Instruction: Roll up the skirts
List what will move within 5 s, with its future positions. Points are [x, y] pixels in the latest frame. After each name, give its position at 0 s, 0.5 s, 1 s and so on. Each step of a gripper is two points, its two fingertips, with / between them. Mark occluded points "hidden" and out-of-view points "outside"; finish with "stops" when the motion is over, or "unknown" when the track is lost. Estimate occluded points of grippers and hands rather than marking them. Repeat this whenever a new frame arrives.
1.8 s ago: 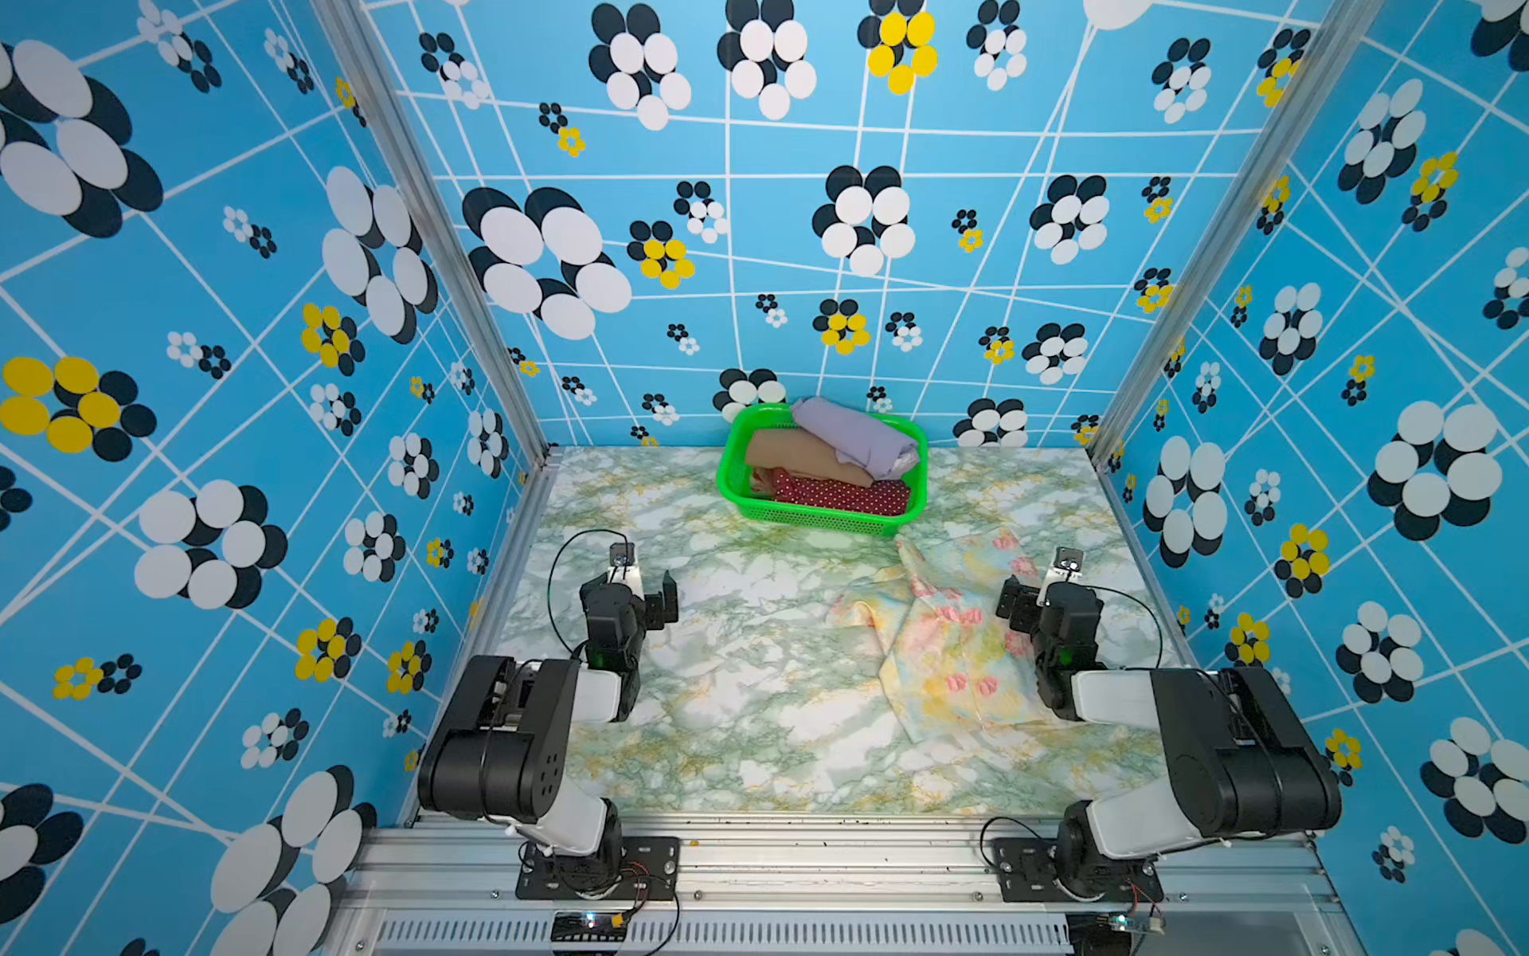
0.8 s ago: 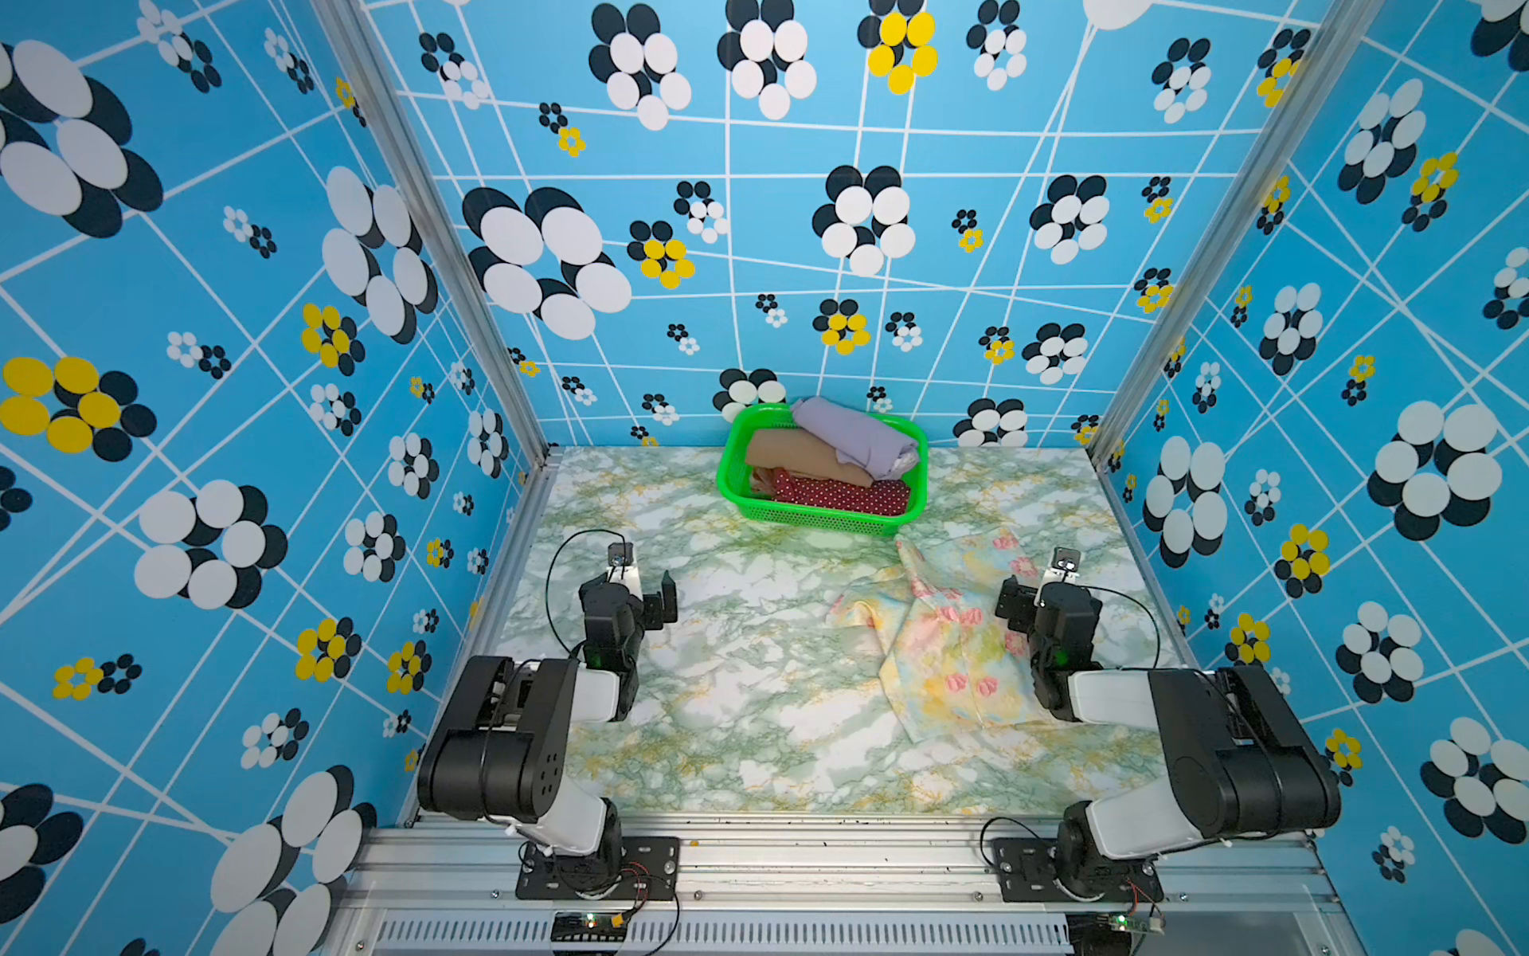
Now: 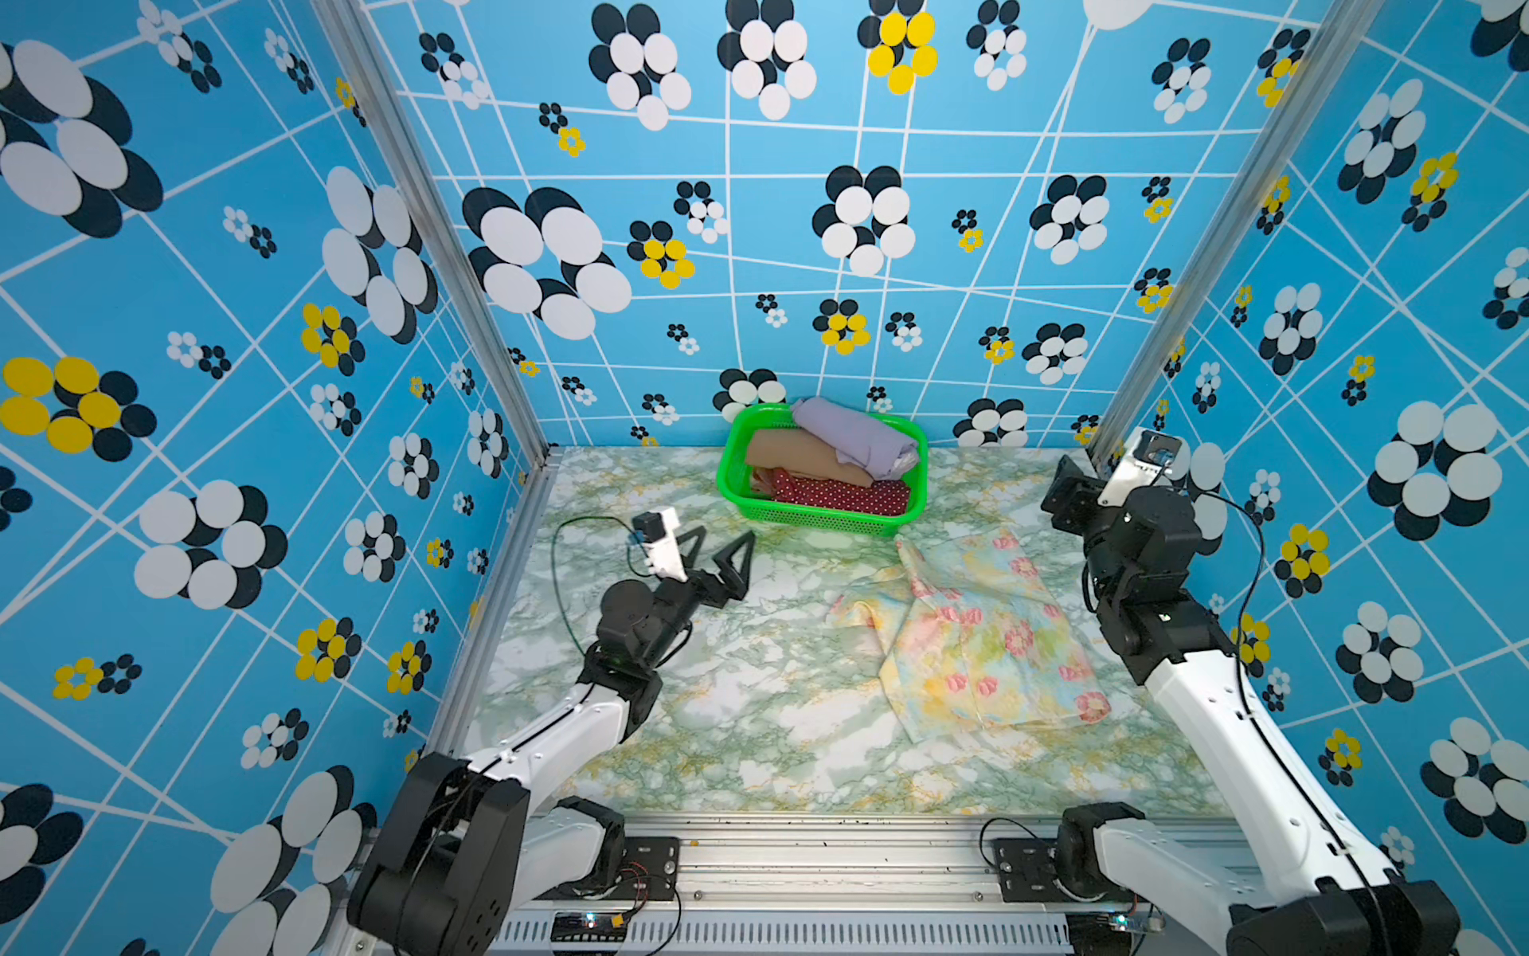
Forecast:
pastel floral skirt: [977, 636] [977, 636] [977, 636] [977, 636] [952, 633] [928, 631] [906, 629] [895, 632] [884, 636] stops
robot's left gripper: [707, 529]/[754, 535] [812, 580]/[848, 592] [828, 597]/[863, 607] [857, 600]/[859, 600] [846, 539]/[848, 539] [789, 523]/[791, 523] [767, 571]/[805, 579] [770, 529]/[799, 531] [815, 549]/[846, 554] [839, 588]/[863, 593] [846, 552]/[847, 552]
robot's right gripper: [1060, 461]/[1119, 477] [911, 653]/[961, 641] [894, 706]/[942, 688] [902, 708]/[931, 700] [942, 671]/[945, 671] [989, 624]/[991, 624] [948, 608]/[950, 608] [929, 659]/[931, 659] [933, 721]/[934, 720] [931, 719]/[933, 719] [937, 706]/[939, 706]

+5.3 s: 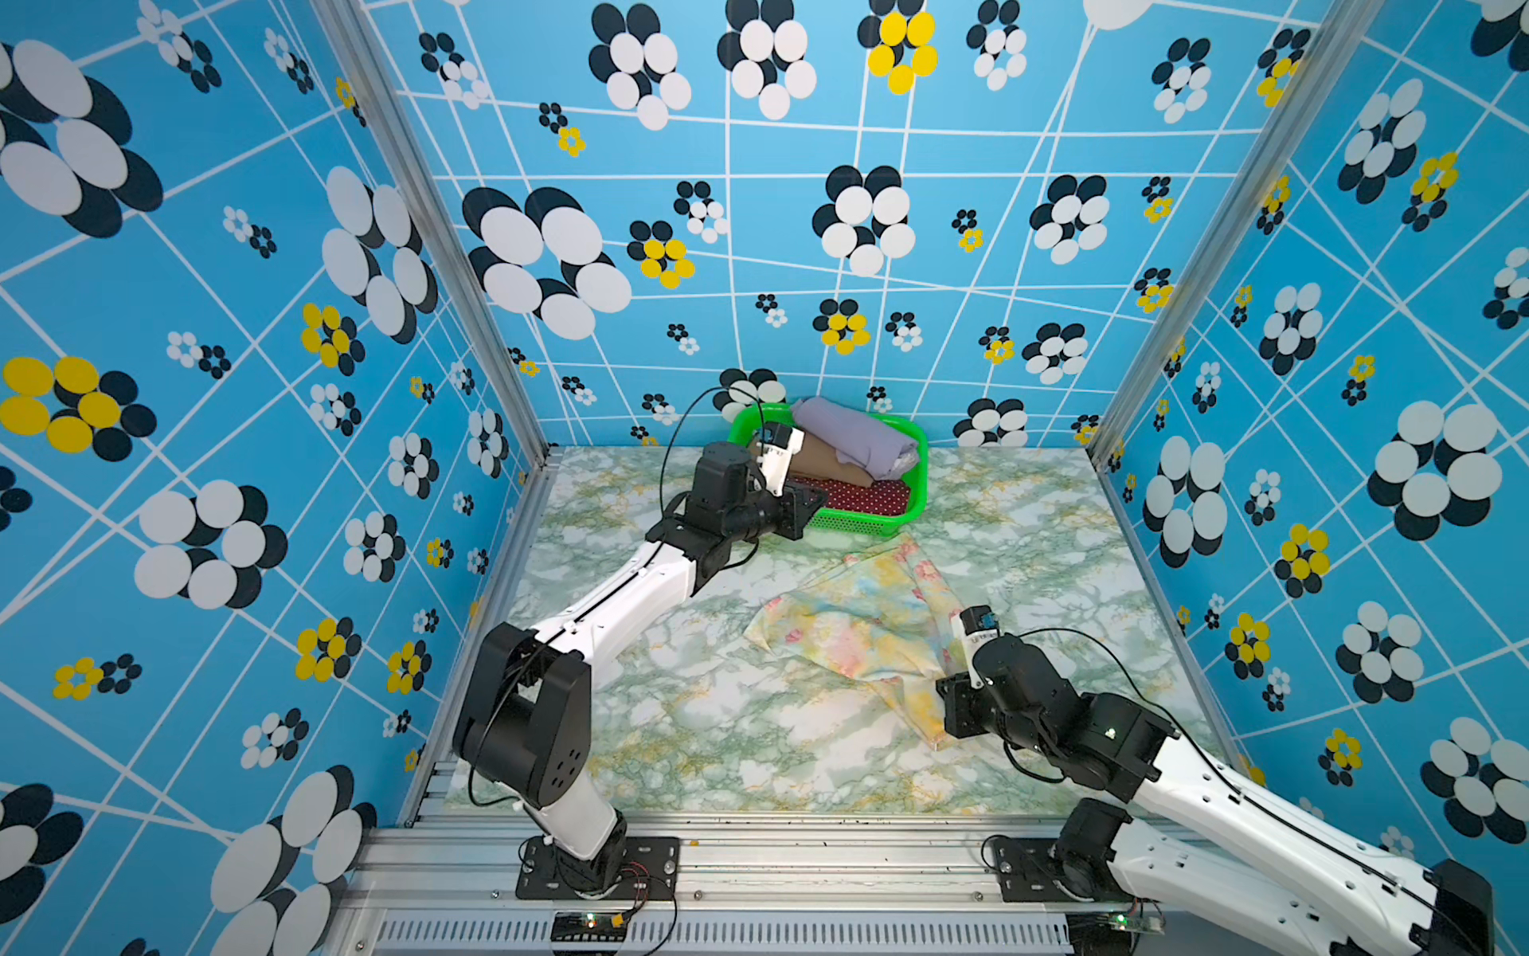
pastel floral skirt: [879, 633] [920, 645] [874, 545] [880, 505] [912, 507] [921, 511] [938, 510] [934, 509] [941, 511] stops
robot's left gripper: [825, 496]/[828, 497] [805, 540]/[826, 545] [769, 501]/[797, 517] [897, 666]/[913, 727] [956, 637]/[979, 690] [940, 604]/[975, 648] [924, 611]/[956, 653] [951, 611]/[981, 652] [940, 594]/[946, 602] [980, 614]/[1007, 657] [973, 566]/[1005, 603]
robot's right gripper: [938, 686]/[940, 686] [923, 567]/[925, 566] [887, 408]/[889, 408] [906, 384]/[908, 384] [950, 371]/[952, 372] [964, 386]/[966, 386] [973, 389]/[975, 390] [972, 390]/[974, 391] [971, 399]/[973, 400] stops

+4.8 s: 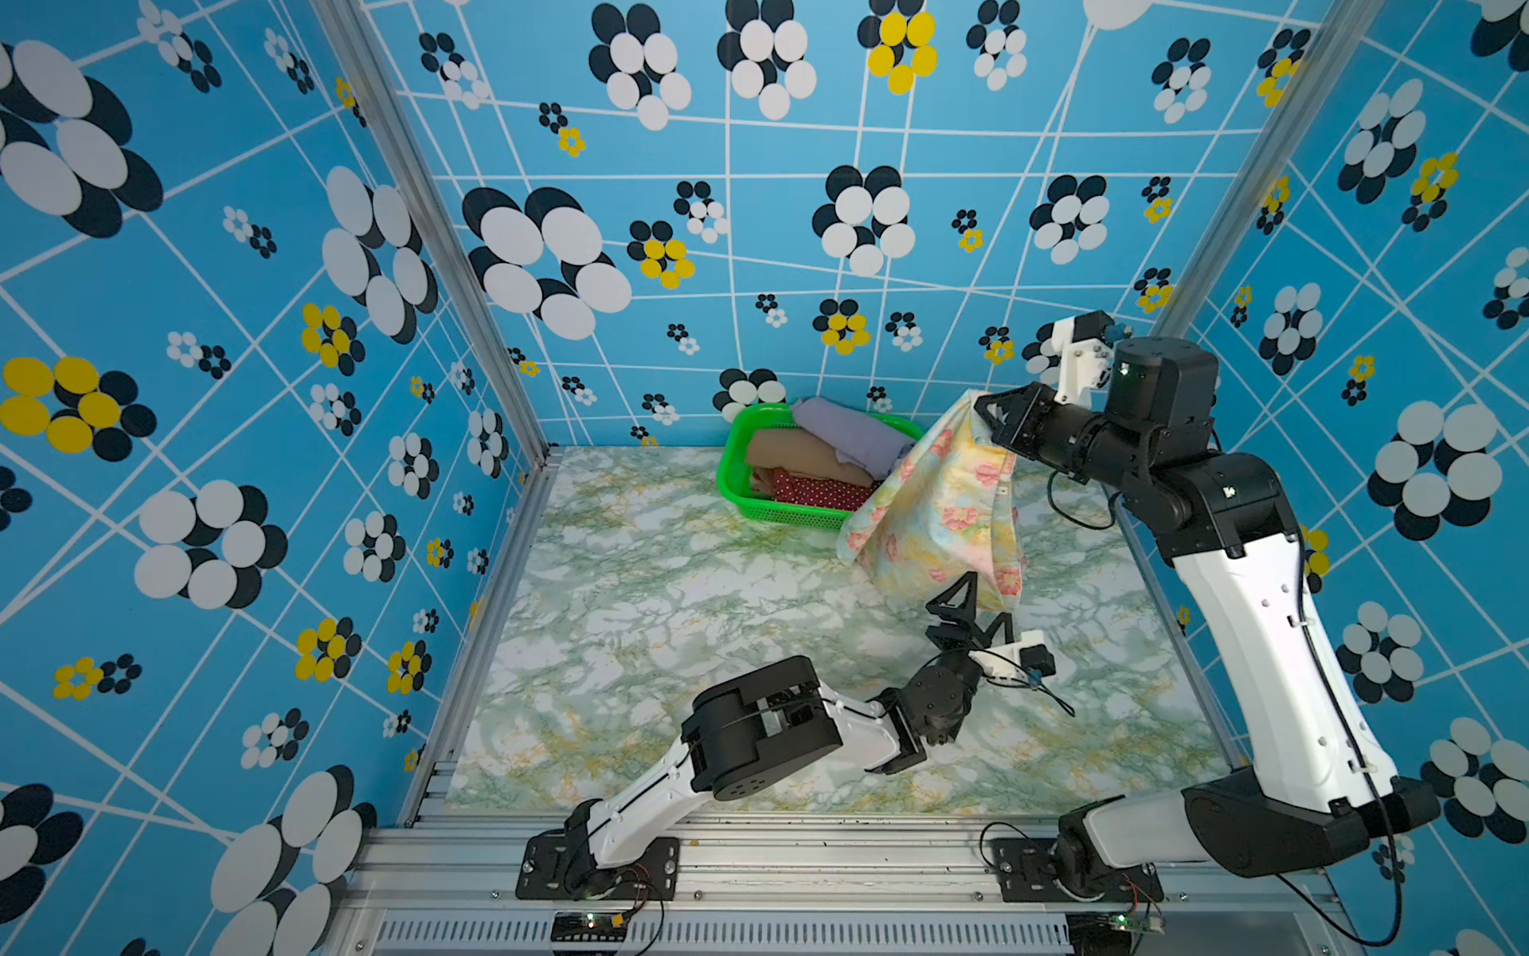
pastel floral skirt: [946, 511] [946, 514] [941, 511] [946, 516] [1058, 503] [1036, 513] [958, 458] [1042, 547] [947, 643] [891, 662] [879, 660]
robot's left gripper: [975, 573]/[1006, 611] [991, 583]/[1020, 622] [1010, 559]/[1022, 572] [992, 585]/[993, 587] [940, 538]/[942, 539] [899, 506]/[901, 507] [864, 453]/[866, 455] [926, 524]/[928, 527] [810, 603]/[812, 605] [743, 530]/[776, 541] [702, 548]/[725, 548]
robot's right gripper: [978, 402]/[980, 403] [979, 400]/[980, 401] [981, 406]/[983, 407] [1006, 399]/[1007, 400] [1147, 354]/[1149, 356] [1113, 366]/[1114, 368] [1036, 338]/[1036, 339] [1096, 397]/[1098, 398] [969, 511]/[998, 545] [934, 486]/[973, 505] [824, 631]/[860, 620]

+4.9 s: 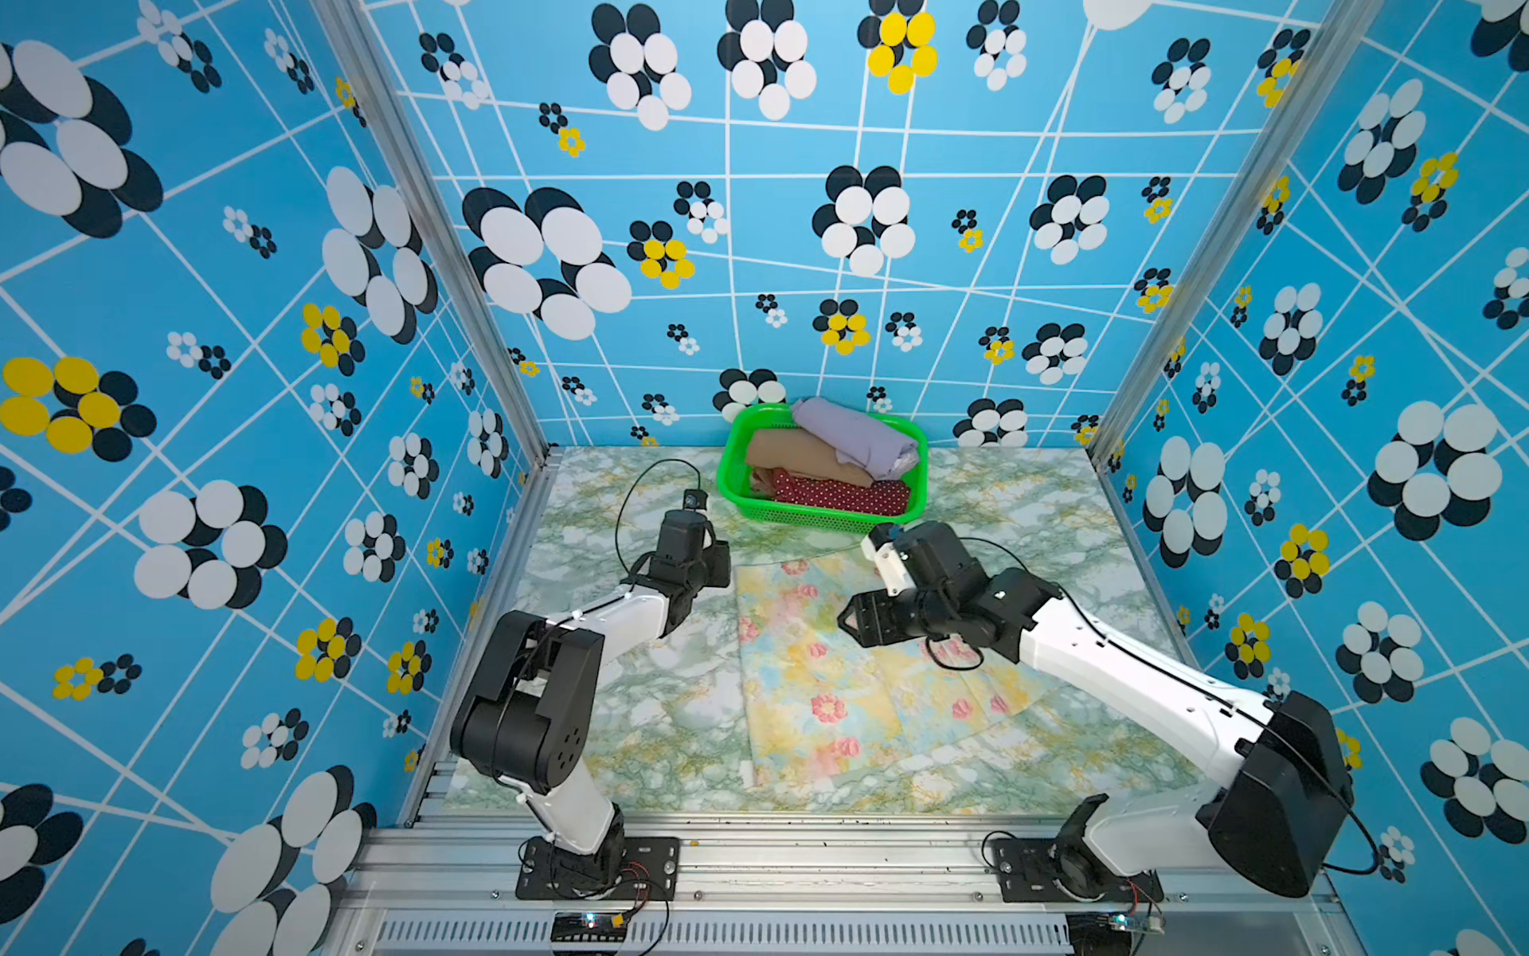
pastel floral skirt: [879, 660] [879, 660] [879, 660] [864, 652] [806, 650] [778, 648] stops
robot's left gripper: [702, 548]/[727, 549] [734, 574]/[757, 572] [750, 573]/[752, 572] [736, 560]/[738, 560] [712, 518]/[715, 518] [778, 523]/[780, 524] [784, 530]/[801, 533] [796, 516]/[833, 569] [758, 665]/[748, 704] [730, 713]/[698, 761] [746, 721]/[713, 761]
robot's right gripper: [840, 621]/[876, 613] [767, 698]/[808, 672] [734, 744]/[770, 713] [755, 747]/[756, 746] [712, 719]/[713, 718] [825, 689]/[825, 689] [861, 669]/[862, 669] [867, 629]/[919, 630] [878, 640]/[924, 645] stops

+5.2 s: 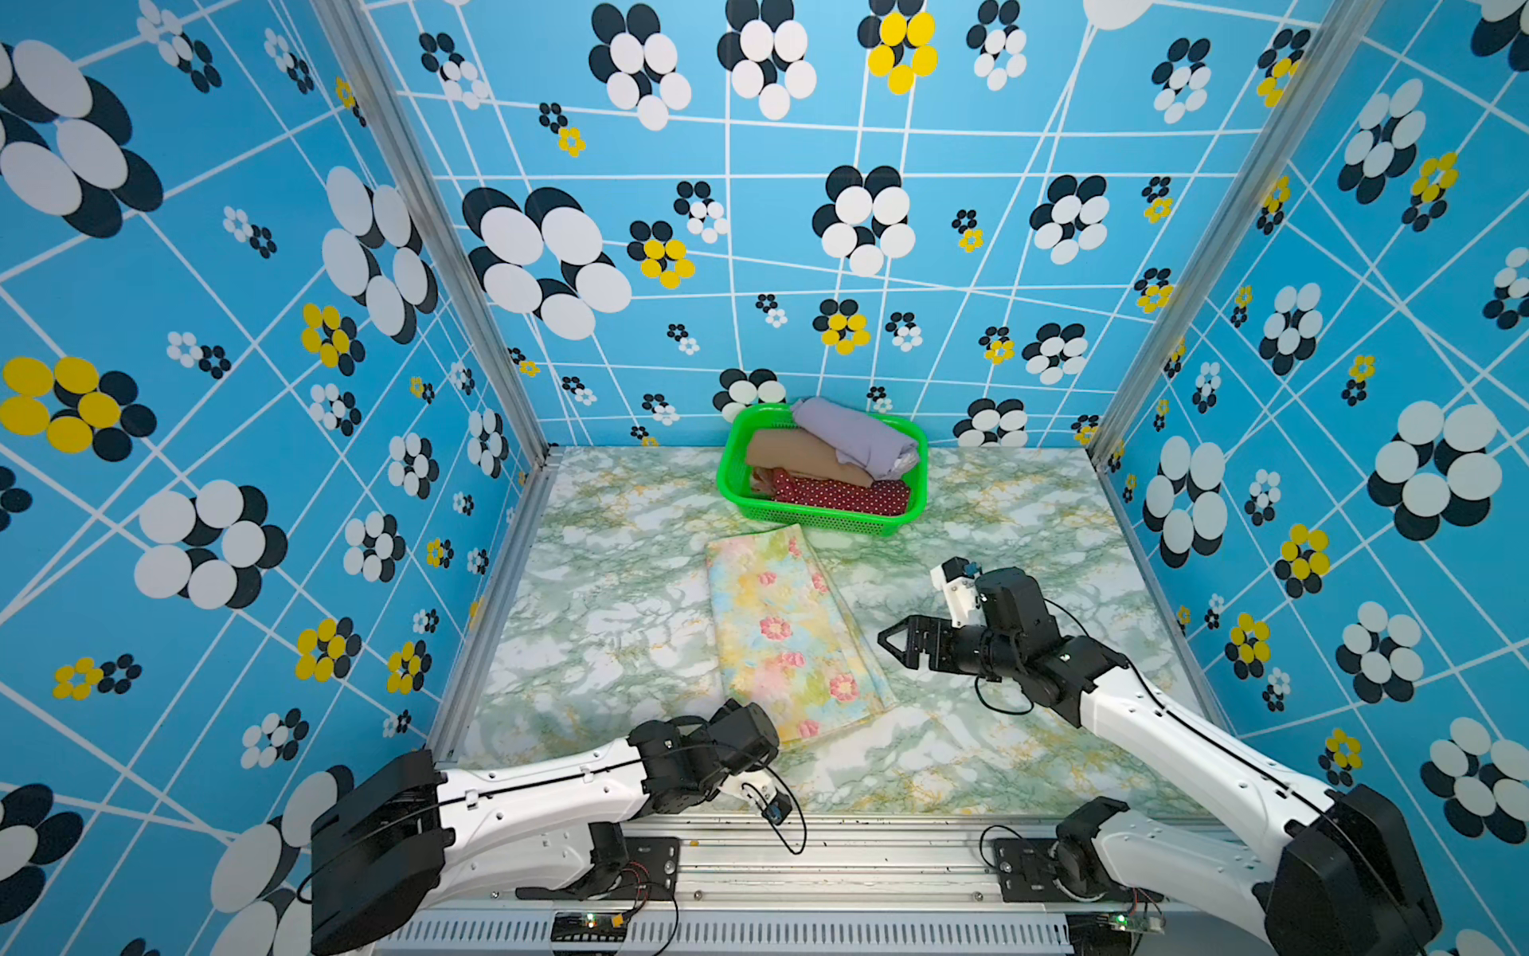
pastel floral skirt: [791, 645] [803, 641] [860, 645] [847, 626] [837, 610] [840, 616] [836, 626] stops
robot's left gripper: [749, 717]/[718, 755] [790, 696]/[779, 712] [875, 720]/[873, 723] [847, 703]/[849, 707] [856, 667]/[858, 668] [871, 690]/[873, 691] [875, 694]/[896, 707] [916, 665]/[939, 750] [899, 722]/[886, 784] [904, 681]/[898, 735] [896, 684]/[895, 690]
robot's right gripper: [880, 638]/[923, 644] [889, 638]/[932, 642] [966, 627]/[1008, 650] [960, 636]/[1001, 664] [943, 649]/[979, 674] [897, 664]/[931, 690] [899, 660]/[899, 661] [909, 648]/[911, 649] [907, 649]/[908, 650] [905, 652]/[907, 653] [912, 664]/[914, 665]

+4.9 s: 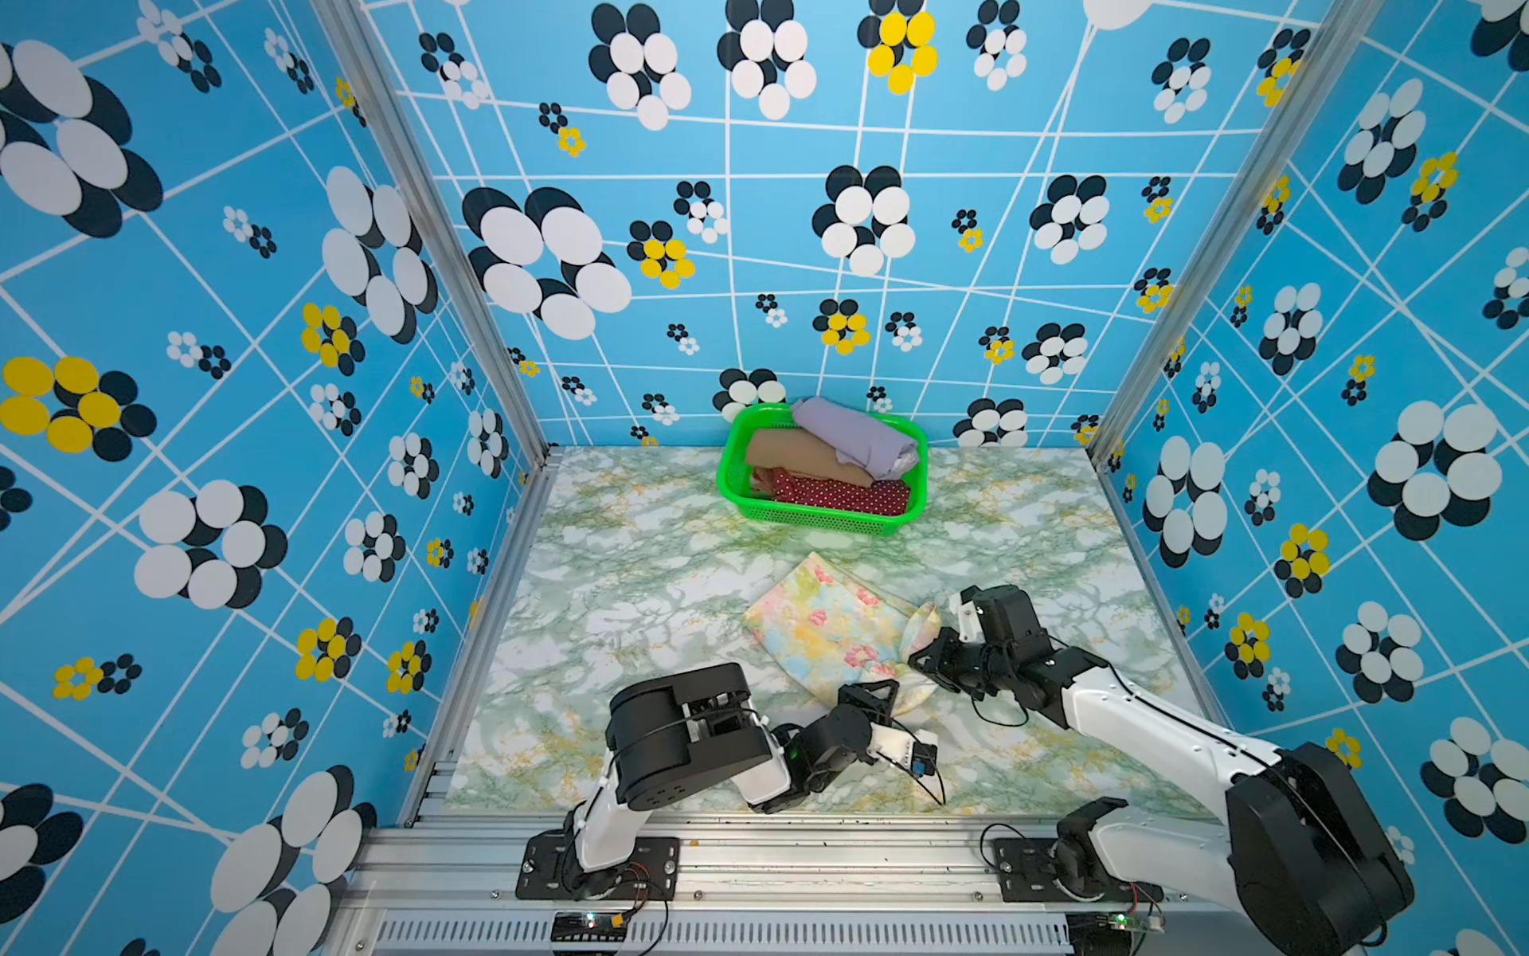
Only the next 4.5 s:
pastel floral skirt: [841, 636] [848, 631] [851, 629] [843, 623] [841, 618] [841, 615] [869, 612] [857, 634] [867, 635] [879, 621]
robot's left gripper: [895, 683]/[893, 699] [893, 668]/[894, 673] [875, 669]/[877, 672] [859, 667]/[861, 668] [863, 661]/[865, 662] [861, 661]/[875, 672] [883, 627]/[917, 694] [901, 672]/[907, 728] [896, 673]/[896, 676] [885, 654]/[886, 659]
robot's right gripper: [910, 661]/[912, 662] [919, 649]/[948, 668] [927, 658]/[957, 678] [924, 683]/[955, 706] [898, 643]/[918, 667] [893, 631]/[893, 632] [909, 612]/[910, 613] [915, 641]/[917, 642] [925, 659]/[926, 660] [947, 647]/[975, 670]

